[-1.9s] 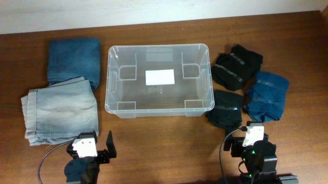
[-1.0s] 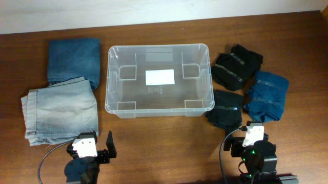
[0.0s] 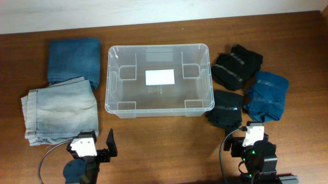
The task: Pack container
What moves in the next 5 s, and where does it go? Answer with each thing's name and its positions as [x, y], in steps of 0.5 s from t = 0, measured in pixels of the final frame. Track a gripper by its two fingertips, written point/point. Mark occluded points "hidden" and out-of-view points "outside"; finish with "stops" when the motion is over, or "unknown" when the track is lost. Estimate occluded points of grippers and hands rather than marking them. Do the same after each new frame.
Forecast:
light blue folded jeans: [61, 112] [61, 112] [61, 112] [64, 111] [66, 111] [69, 110] [94, 89] [120, 68] [147, 54] [178, 69] [180, 71]
robot's left gripper: [83, 133]/[110, 130] [57, 107]/[88, 97] [22, 151]/[34, 124] [25, 160]/[30, 135] [33, 139]/[37, 120] [48, 128]/[49, 126] [25, 99]/[26, 96] [62, 56]/[64, 54] [153, 43]/[157, 41] [173, 55]/[176, 52] [179, 57]/[182, 55]

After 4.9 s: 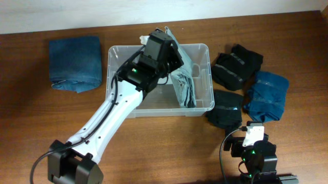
light blue folded jeans: [180, 70] [179, 78] [175, 85] [165, 83] stops
dark blue folded jeans: [75, 63] [75, 63] [75, 63] [75, 63] [75, 63] [77, 62] [79, 59] [72, 53] [109, 46] [166, 60] [184, 73]
robot's left gripper: [177, 56]/[180, 54] [178, 68]/[182, 66] [146, 84]/[168, 76] [55, 80]/[77, 61] [41, 91]/[52, 72] [57, 83]/[60, 70] [70, 75]/[71, 74] [62, 68]/[62, 66] [81, 35]/[83, 36] [160, 58]/[163, 58] [177, 74]/[180, 74]

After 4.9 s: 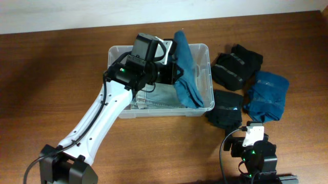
light blue folded jeans: [165, 83] [158, 88] [151, 91] stops
dark blue folded jeans: [187, 72] [169, 79] [152, 86] [150, 74] [149, 63] [155, 63] [150, 79] [139, 84] [136, 86] [135, 86] [133, 87]
clear plastic bin: [159, 80] [151, 83] [143, 86] stops
robot's left gripper: [179, 72]/[183, 72] [149, 90]/[153, 89] [134, 87]/[138, 87] [133, 67]/[137, 67] [140, 60]/[144, 60] [146, 62]/[150, 62] [137, 82]/[142, 82] [85, 87]/[99, 83] [115, 79]/[126, 80] [116, 96]/[124, 98] [116, 97]/[123, 97]

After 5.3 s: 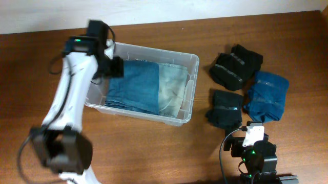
light blue folded jeans: [151, 89] [151, 89] [151, 84] [149, 82] stops
blue taped clothing bundle: [268, 97] [268, 97] [268, 97] [268, 97] [268, 97] [268, 97] [268, 97] [268, 97] [266, 95] [256, 80] [246, 65]
robot's left gripper: [104, 74]/[121, 73] [80, 77]/[99, 75] [96, 86]/[97, 86] [93, 89]/[94, 89] [73, 86]/[99, 82] [43, 67]/[78, 60] [39, 72]/[76, 64] stops
robot's right gripper: [227, 130]/[252, 130] [227, 130]/[252, 130] [227, 130]/[252, 130] [227, 130]/[252, 130] [227, 130]/[252, 130] [217, 122]/[238, 121] [212, 119]/[229, 119] [227, 78]/[250, 83] [287, 78]/[298, 99] [264, 89]/[270, 100] [274, 78]/[275, 81]

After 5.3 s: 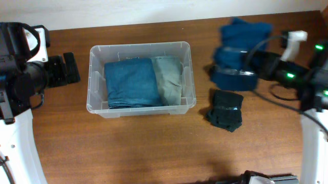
blue taped clothing bundle: [240, 55] [174, 61] [165, 73] [167, 75] stops
large black taped clothing bundle: hidden [236, 67] [236, 67] [236, 67] [236, 67] [236, 67] [226, 62] [210, 54] [141, 75] [147, 82] [149, 83]
robot's right gripper: [238, 56]/[239, 57] [170, 63]/[172, 63] [163, 68]/[175, 71] [203, 53]/[224, 61] [242, 63]/[260, 78] [231, 69]/[241, 79] [232, 77]/[234, 80] [204, 61]/[205, 61] [141, 81]/[142, 80] [150, 98]/[163, 95] [155, 74]/[167, 70]

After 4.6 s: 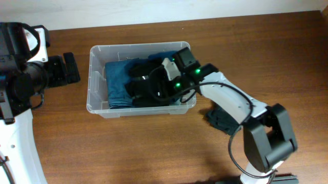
small black taped clothing bundle: [227, 113] [227, 113] [227, 113] [227, 113] [227, 113] [227, 113] [210, 103] [182, 88] [154, 72] [121, 73] [118, 86]
robot's right gripper: [155, 98]/[167, 95] [151, 74]/[158, 70] [153, 86]/[156, 85] [189, 69]/[213, 69] [233, 90]/[255, 103] [227, 113]/[243, 129] [228, 119]/[232, 123] [224, 111]/[224, 111] [178, 73]/[178, 72] [122, 88]/[123, 88] [133, 84]/[142, 87]

